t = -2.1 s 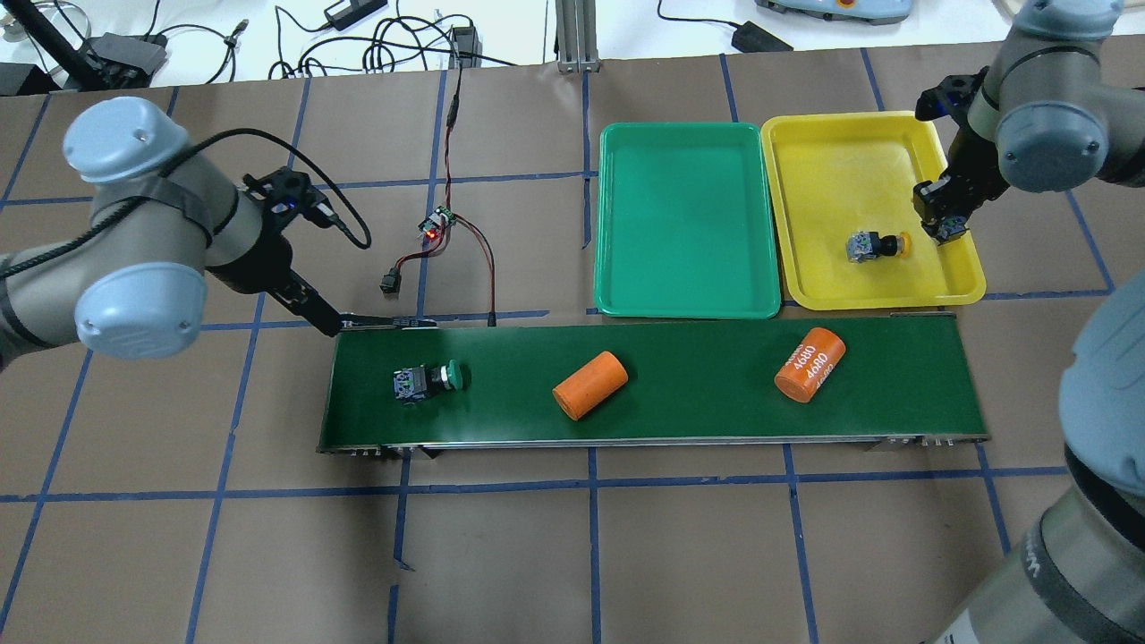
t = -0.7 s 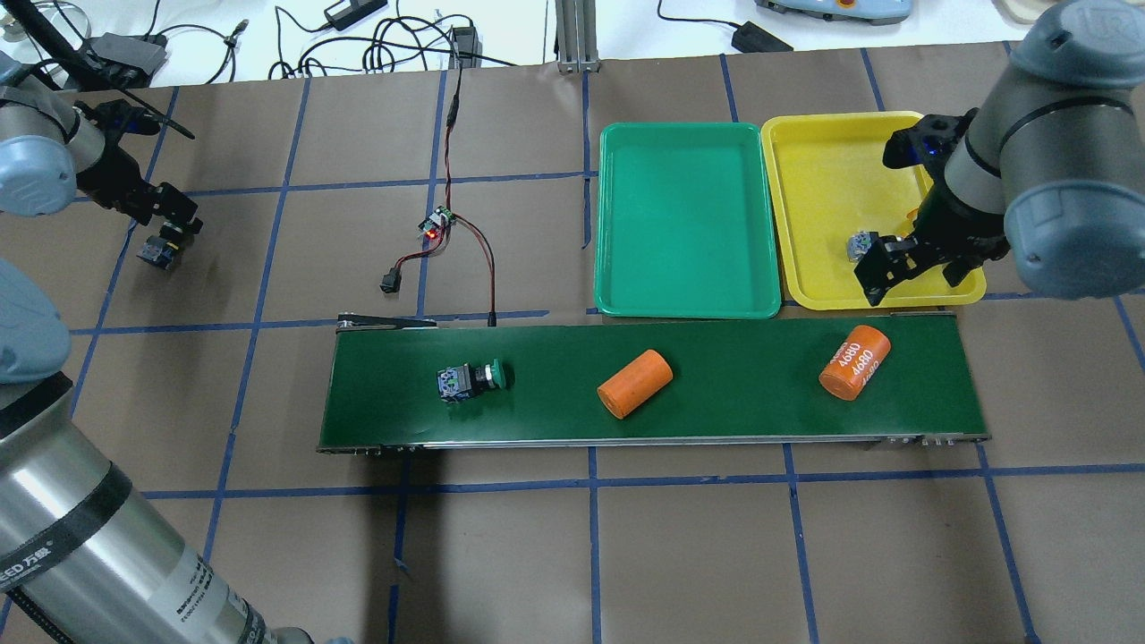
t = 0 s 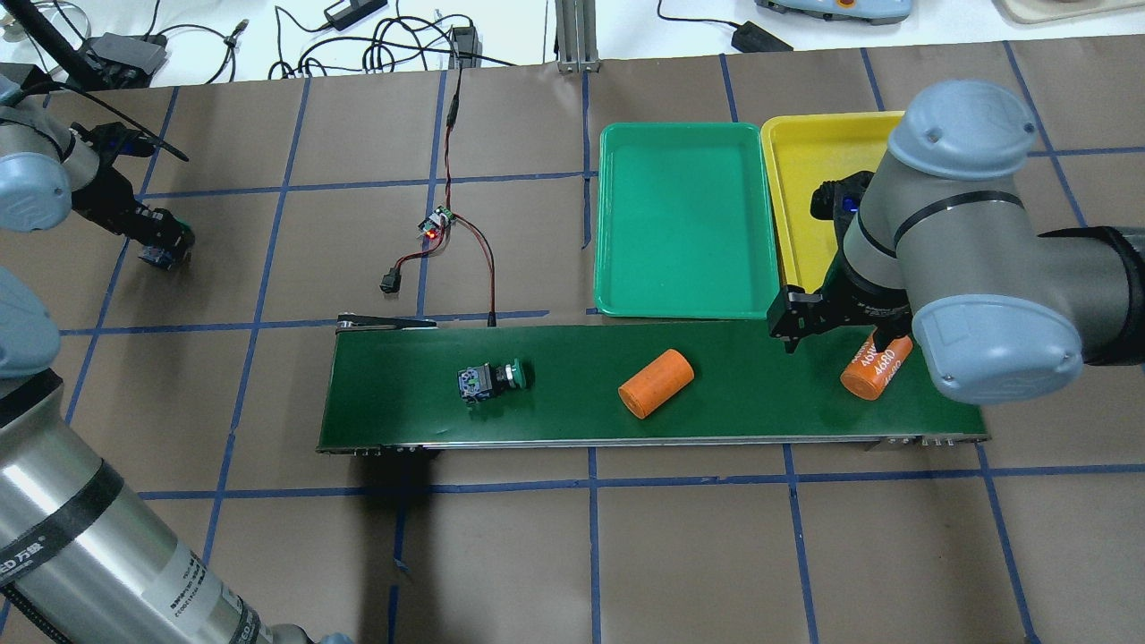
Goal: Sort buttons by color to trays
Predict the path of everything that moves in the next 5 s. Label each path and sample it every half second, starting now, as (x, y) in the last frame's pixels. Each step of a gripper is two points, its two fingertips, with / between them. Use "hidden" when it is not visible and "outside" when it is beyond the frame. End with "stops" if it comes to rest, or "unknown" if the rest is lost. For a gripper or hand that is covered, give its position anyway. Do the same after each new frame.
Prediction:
green-capped push button: (490, 379) (506, 379) (520, 379) (533, 378) (546, 377) (557, 377) (570, 377) (583, 377) (596, 377) (609, 377) (623, 376)
green-capped push button: (165, 241) (191, 266) (299, 313) (417, 362) (465, 379) (479, 379) (491, 379) (504, 379) (517, 379) (530, 378) (543, 377)
plain orange cylinder: (657, 383) (670, 383) (684, 382) (699, 381) (711, 381) (723, 381) (736, 381) (749, 381) (764, 381) (777, 380) (790, 379)
orange cylinder with white numbers: (877, 361) (890, 361) (903, 361) (917, 360) (929, 360) (938, 358) (938, 354) (940, 350) (947, 349) hidden hidden
robot's left gripper: (157, 250)/(187, 255) (187, 275)/(211, 276) (322, 300)/(352, 298) (431, 381)/(462, 377) (422, 363)/(477, 356) (305, 274)/(381, 259) (256, 255)/(346, 242) (247, 257)/(339, 249) (249, 238)/(337, 245) (243, 227)/(330, 236) (241, 232)/(329, 242)
robot's right gripper: (791, 344)/(872, 344) (787, 348)/(868, 350) (783, 344)/(862, 346) (775, 342)/(854, 345) (774, 342)/(852, 342) (780, 354)/(849, 330) (793, 364)/(841, 316) (809, 368)/(824, 301) (814, 370)/(802, 300) (815, 380)/(800, 310) (816, 393)/(800, 323)

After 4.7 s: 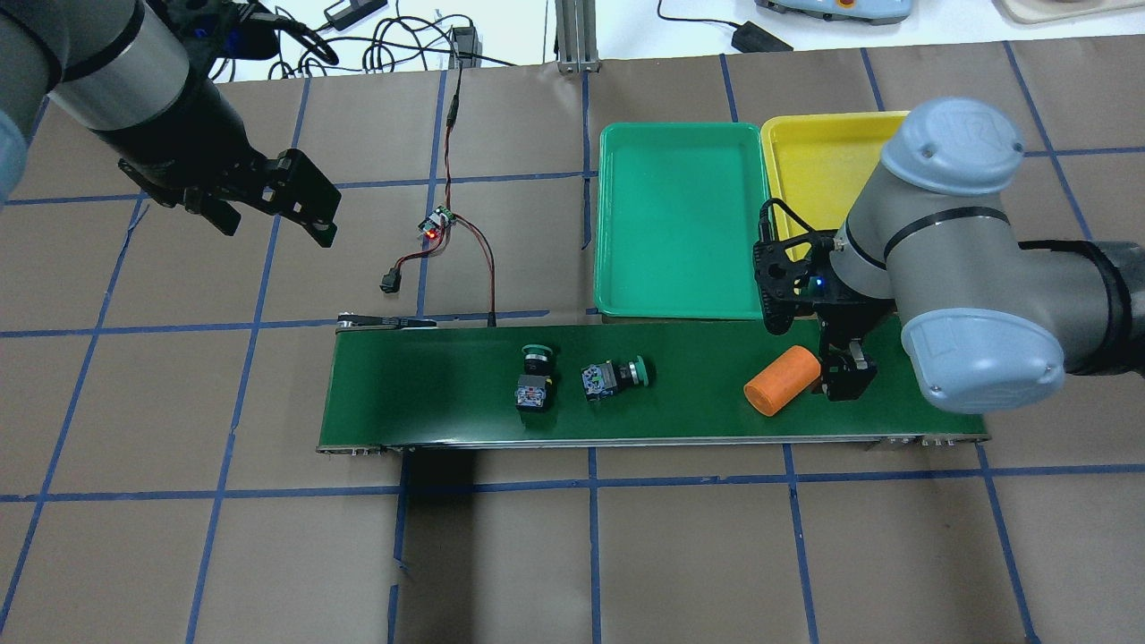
green-capped push button: (614, 377) (628, 376) (640, 376) (653, 376) (665, 376) (678, 376) (689, 375) (702, 374) (718, 374) (734, 374) (749, 374)
green-capped push button: (535, 377) (548, 377) (559, 377) (572, 377) (585, 377) (597, 376) (608, 376) (621, 376) (639, 376) (654, 376) (668, 374)
plain orange cylinder: (782, 379) (795, 379) (808, 379) (822, 379) (836, 379) (849, 379) (861, 379) (875, 379) (891, 379) (904, 379) hidden
robot's right gripper: (816, 386)/(801, 316) (815, 394)/(800, 325) (815, 394)/(800, 325) (815, 394)/(800, 325) (815, 395)/(800, 325) (815, 395)/(800, 325) (814, 395)/(799, 325) (813, 396)/(798, 327) (809, 404)/(795, 334) stops

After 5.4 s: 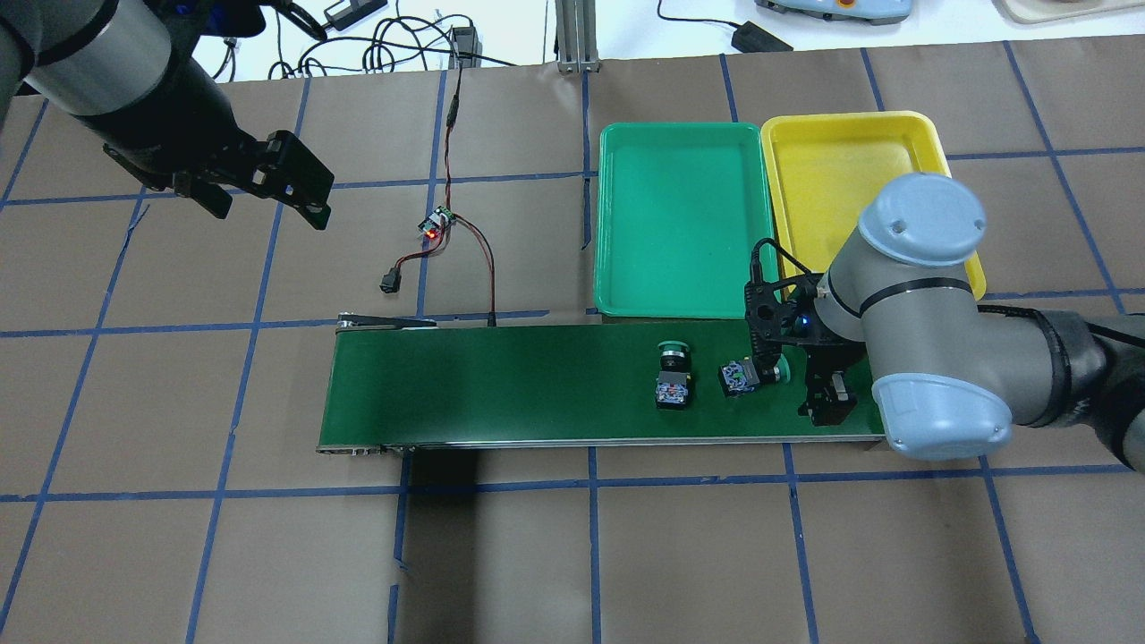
green-capped push button: (755, 374) (774, 374) (781, 371) (782, 332) (764, 255) (742, 241) (733, 261) stops
green-capped push button: (673, 374) (694, 374) (709, 374) (724, 374) (739, 372) (754, 372) (767, 372) (784, 372) (799, 371) (809, 370) (827, 370)
plain orange cylinder: hidden hidden hidden (984, 383) (1059, 410) (1094, 378) (1112, 359) (1130, 341) (1133, 335) (1133, 334) hidden
robot's right gripper: (801, 405)/(789, 339) (798, 400)/(788, 338) (793, 383)/(789, 360) (792, 347)/(789, 324) (774, 262)/(775, 241) (754, 247)/(754, 226) (757, 263)/(760, 208) (794, 249)/(802, 192) (808, 238)/(846, 190) (813, 278)/(874, 248) (820, 337)/(891, 324)

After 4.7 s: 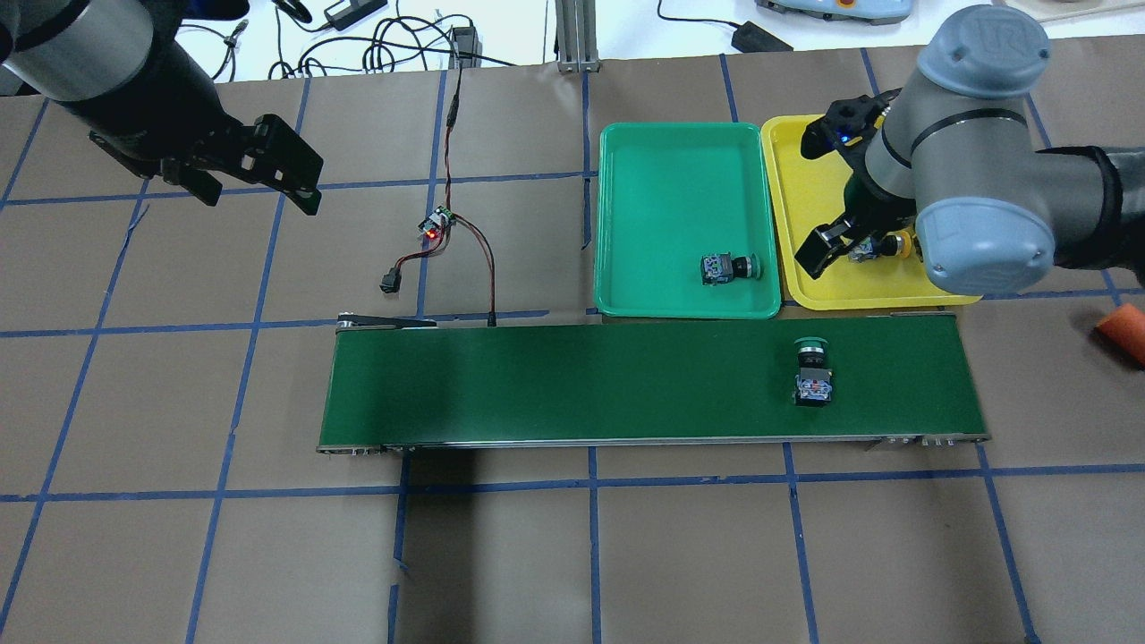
green-capped push button: (812, 370) (834, 370) (848, 370) (861, 370) (859, 366) (839, 314) (794, 212) (752, 179) (725, 190) stops
robot's right gripper: (814, 298)/(881, 276) (823, 358)/(894, 349) (823, 378)/(896, 378) (830, 383)/(884, 385) (838, 382)/(869, 384) (812, 324)/(842, 330) (779, 221)/(807, 228) (716, 140)/(749, 142) (684, 138)/(748, 140) (711, 145)/(784, 144) (750, 150)/(837, 146)

